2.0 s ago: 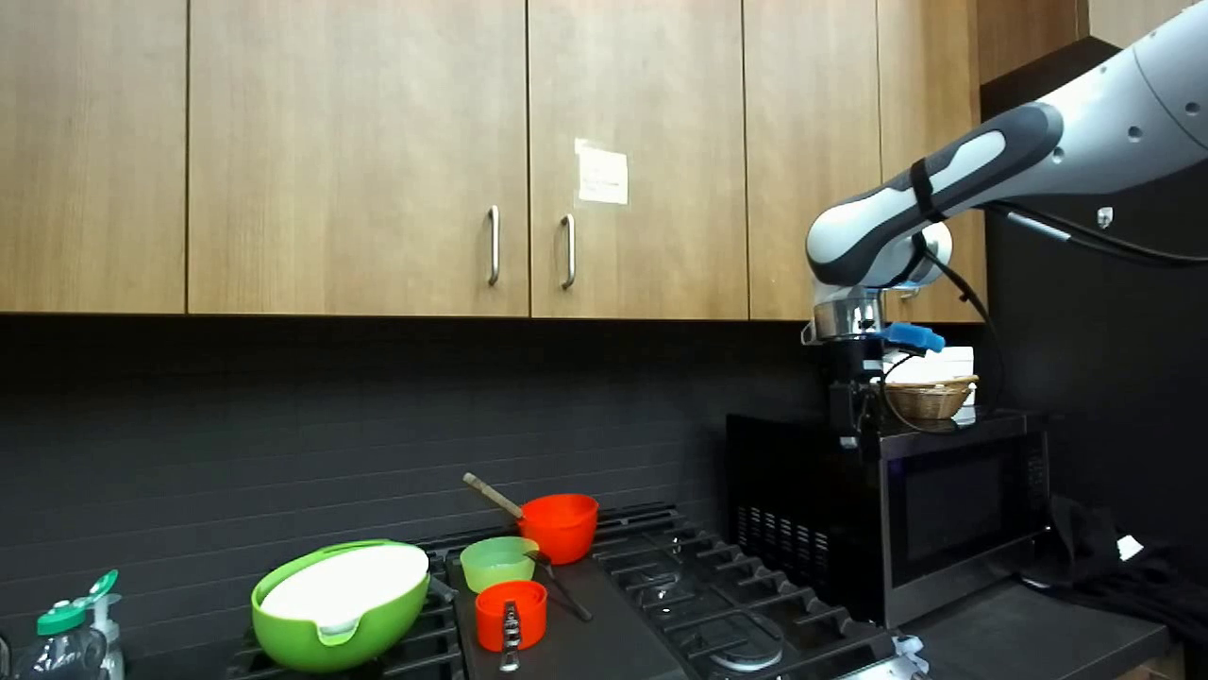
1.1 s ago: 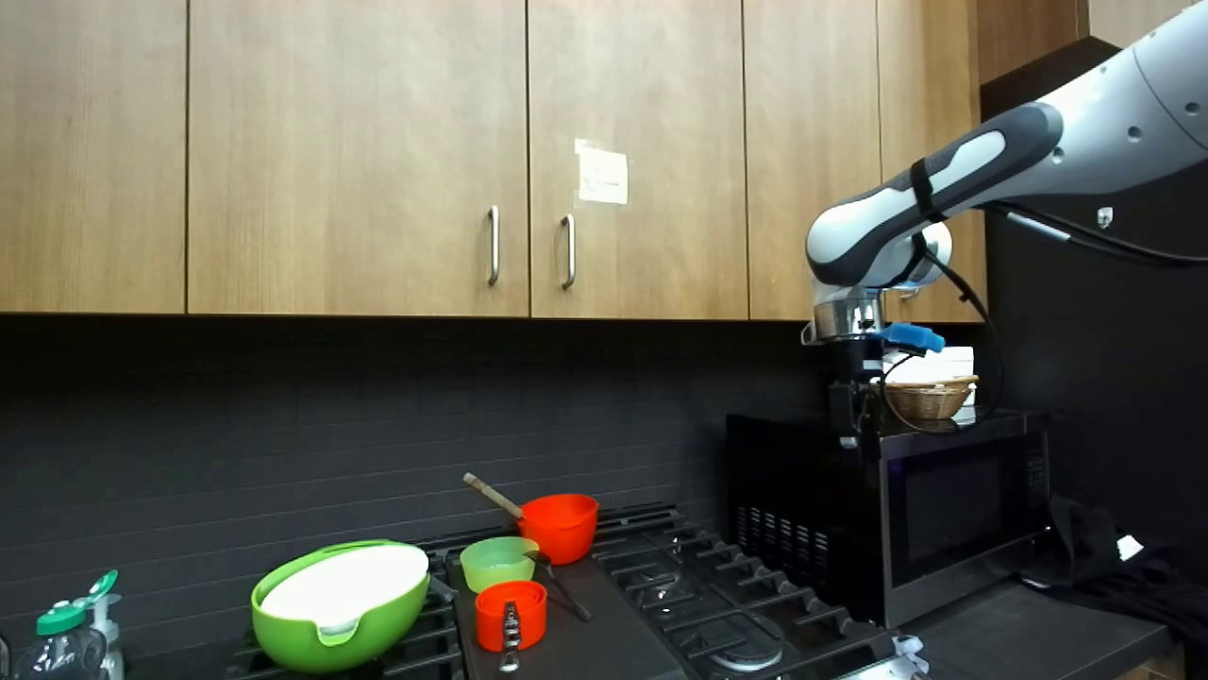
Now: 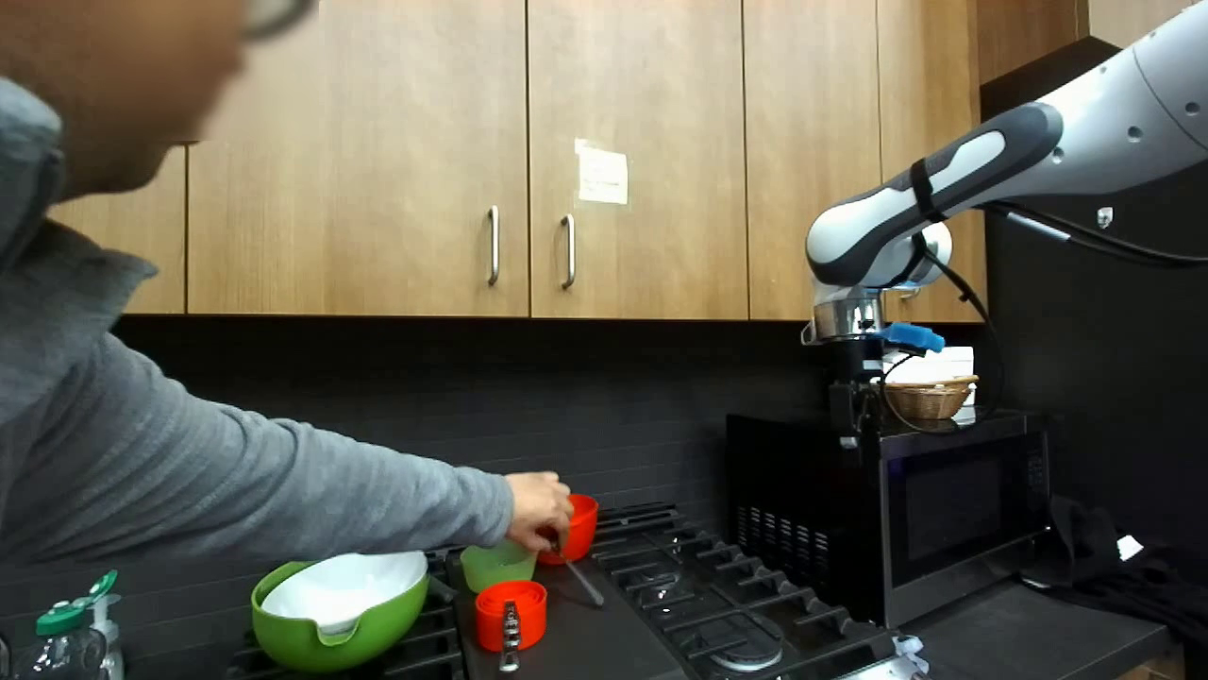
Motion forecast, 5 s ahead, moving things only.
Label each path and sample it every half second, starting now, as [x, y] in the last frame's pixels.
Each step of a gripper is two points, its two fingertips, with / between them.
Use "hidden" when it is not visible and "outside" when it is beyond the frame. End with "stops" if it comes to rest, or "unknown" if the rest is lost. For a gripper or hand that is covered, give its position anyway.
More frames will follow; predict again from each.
gripper: [872, 460]/[854, 467] [872, 460]/[854, 467] [872, 460]/[854, 467] [872, 460]/[854, 467] [872, 460]/[854, 467] [872, 460]/[854, 467] [872, 460]/[854, 467] [872, 460]/[854, 467] [872, 460]/[854, 467] [871, 460]/[853, 467] [826, 443]/[807, 444]

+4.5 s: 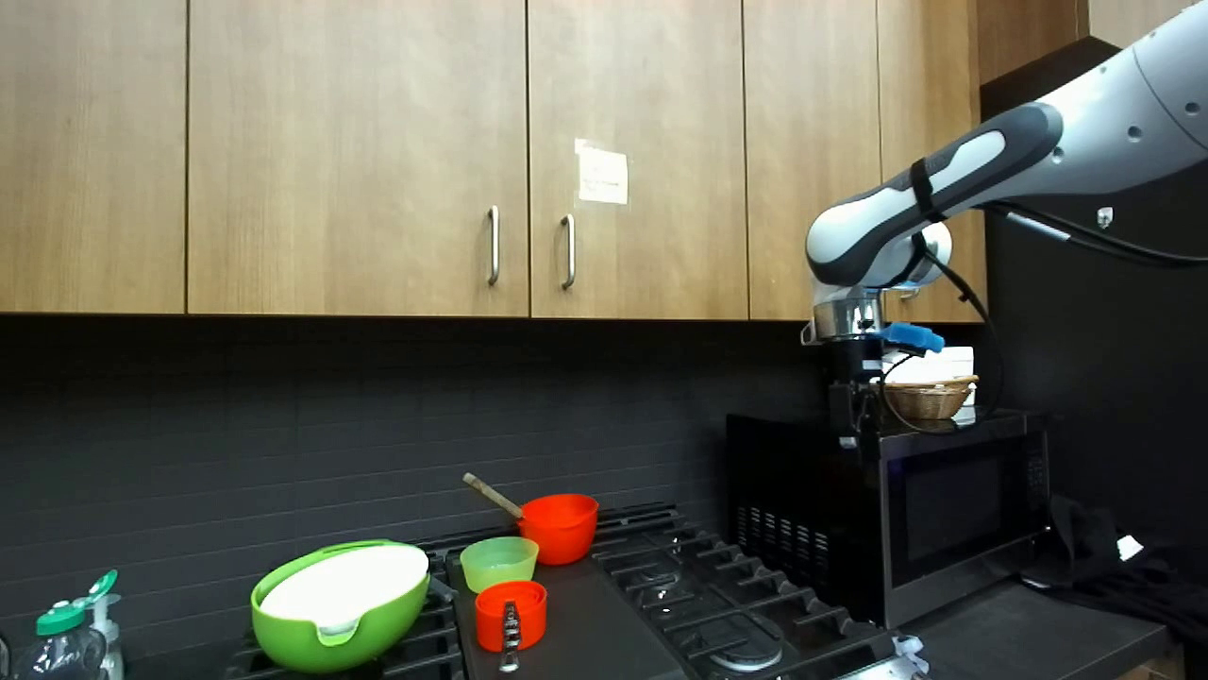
gripper: [871, 460]/[853, 467] [830, 445]/[812, 447] [782, 420]/[767, 418] [732, 451]/[723, 453] [682, 453]/[670, 459] [660, 468]/[637, 480] [667, 479]/[639, 495] [656, 456]/[624, 470] [644, 473]/[609, 485] [610, 500]/[560, 505] [564, 568]/[498, 579]

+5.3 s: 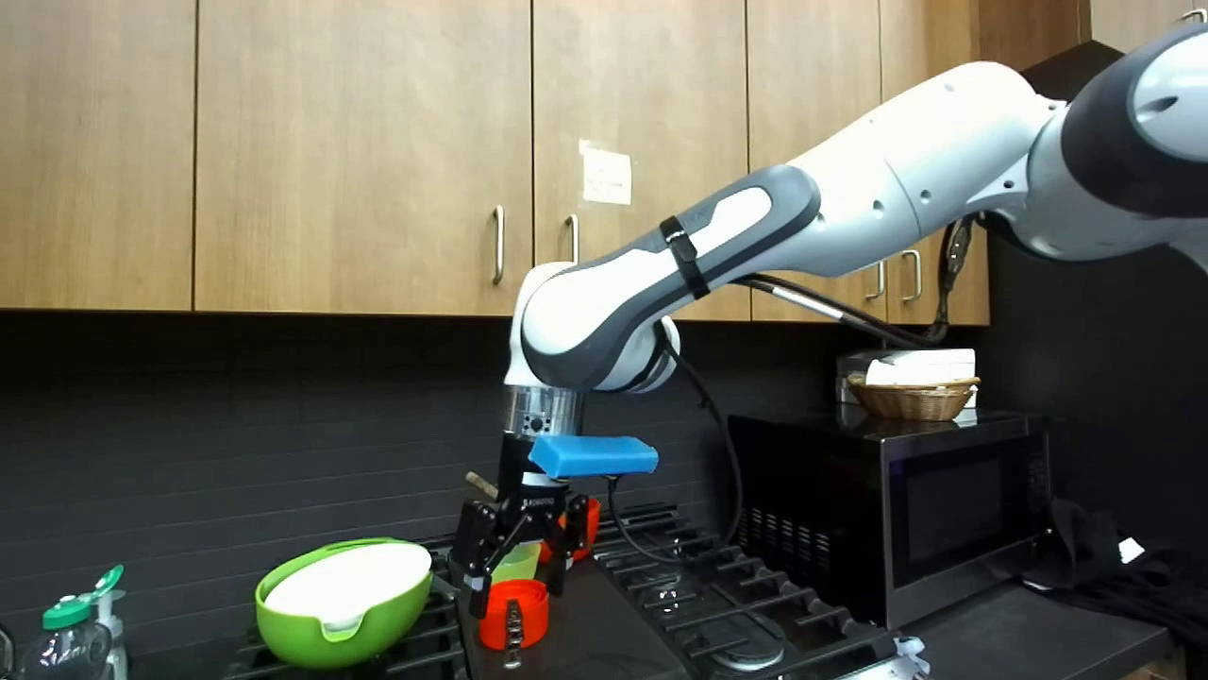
gripper: [552, 592]/[483, 609] [562, 570]/[497, 590] [555, 562]/[489, 579] [555, 571]/[489, 589] [549, 585]/[482, 603] [548, 596]/[480, 613] [550, 600]/[480, 614] [547, 573]/[475, 577] [546, 596]/[471, 603] [554, 603]/[479, 611] [555, 613]/[483, 621]

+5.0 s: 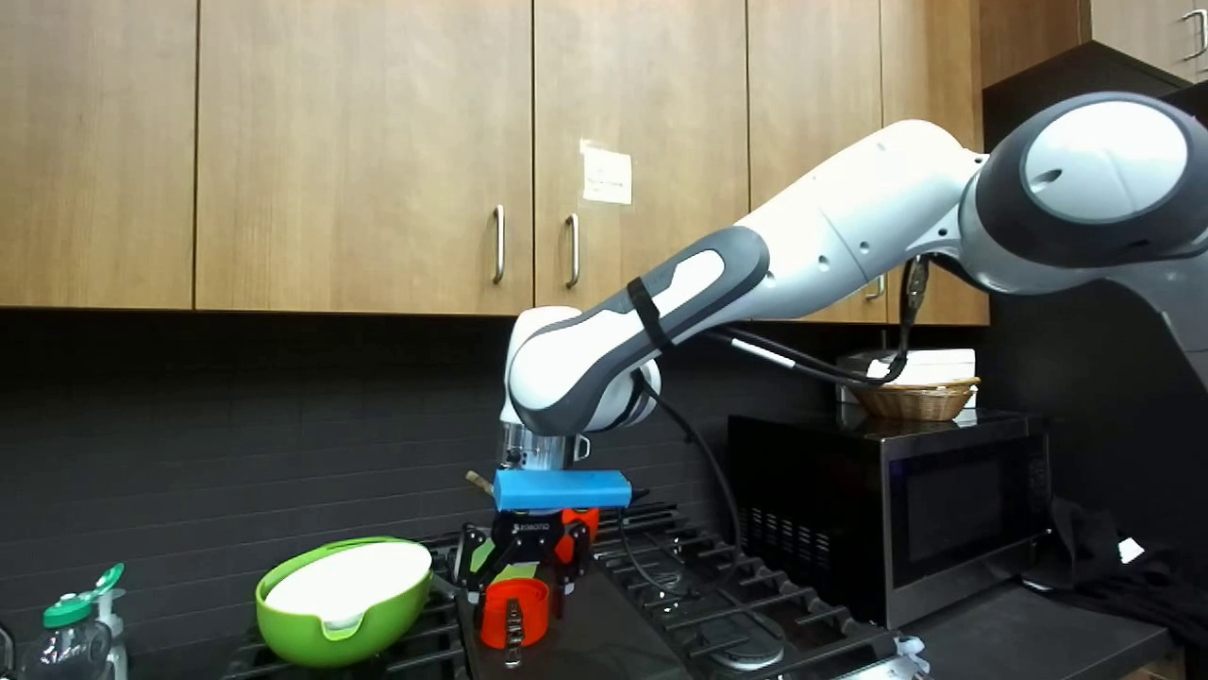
gripper: [555, 613]/[483, 621] [546, 612]/[486, 618] [538, 611]/[489, 617] [536, 614]/[490, 619] [532, 623]/[483, 630] [528, 618]/[485, 624] [519, 624]/[502, 627] [526, 625]/[504, 629] [533, 600]/[503, 606] [528, 595]/[505, 599] [531, 582]/[492, 589]

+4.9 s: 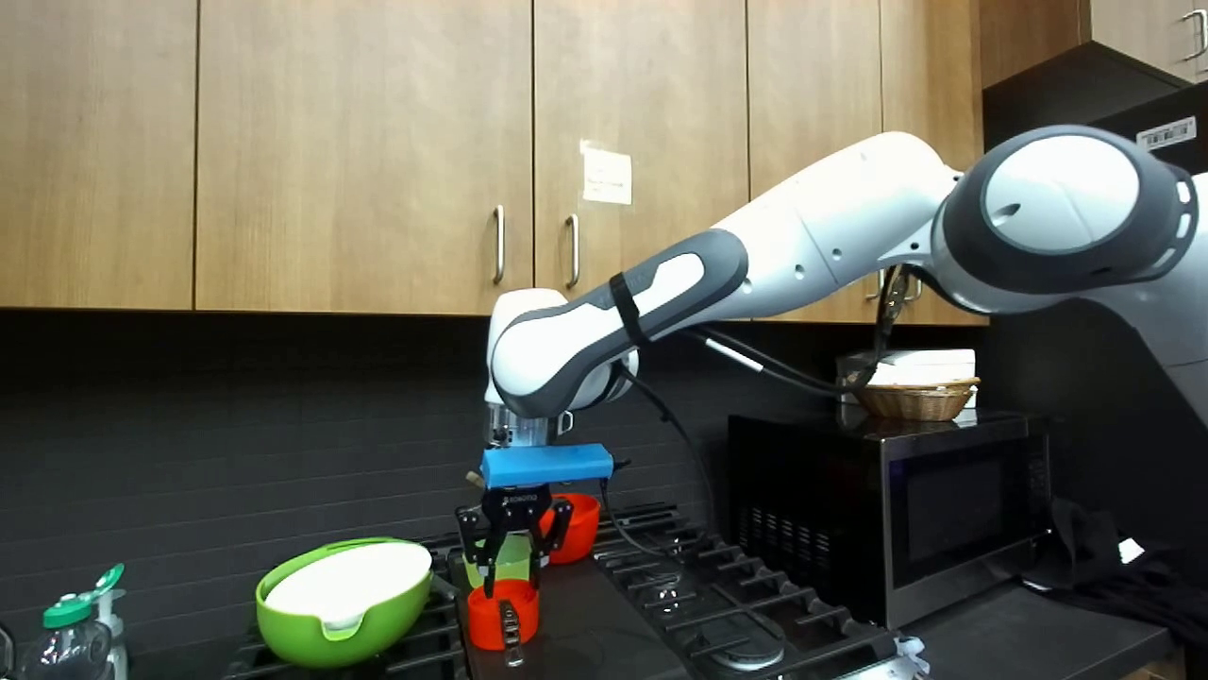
small red measuring cup: [504, 612] [504, 612] [504, 612] [501, 609] [497, 606] [491, 550] [507, 510] [541, 520] [570, 543] [581, 562] [587, 576]
gripper: [533, 584]/[493, 591] [524, 593]/[495, 598] [519, 610]/[489, 617] [512, 616]/[494, 621] [515, 614]/[498, 618] [504, 549]/[488, 551] [518, 523]/[502, 524] [569, 526]/[554, 527] [586, 558]/[572, 560] [599, 579]/[584, 582] [605, 589]/[590, 592]

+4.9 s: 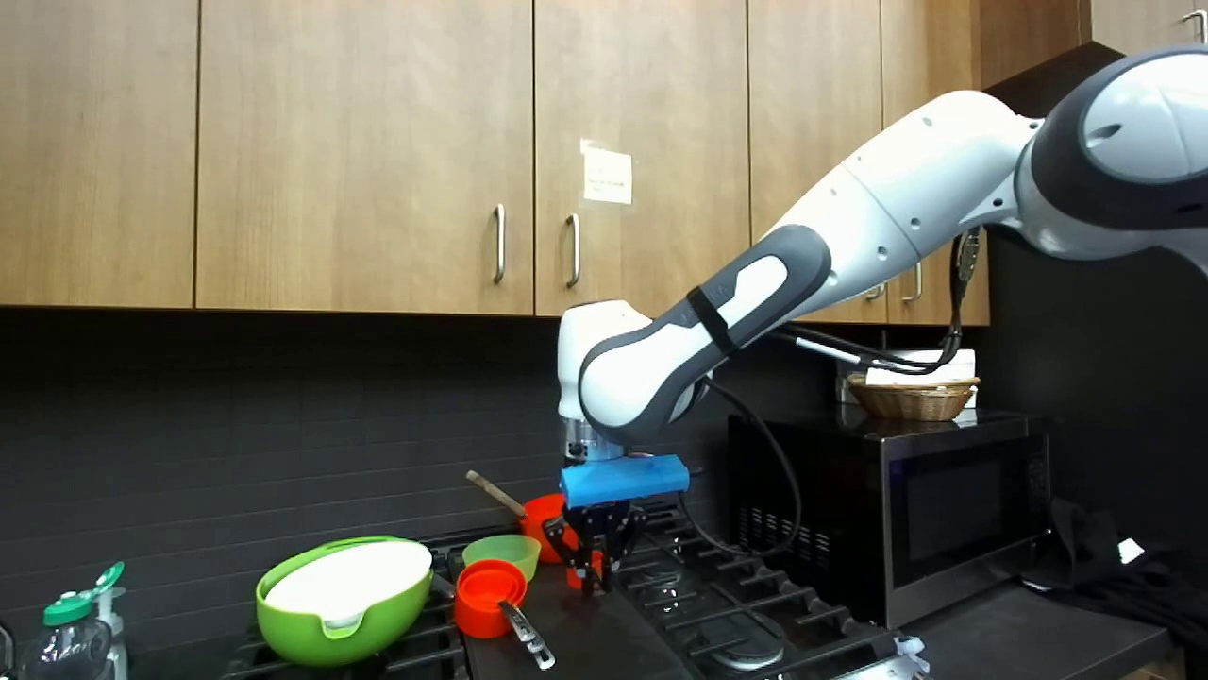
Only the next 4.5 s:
small red measuring cup: [587, 574] [590, 584] [593, 595] stops
gripper: [605, 588]/[590, 591] [608, 597]/[593, 601] [623, 595]/[578, 606] [612, 564]/[545, 576] [580, 527]/[510, 531] [585, 558]/[515, 568] [582, 601]/[511, 616] [566, 602]/[494, 618] [569, 612]/[501, 635] [555, 608]/[486, 631]

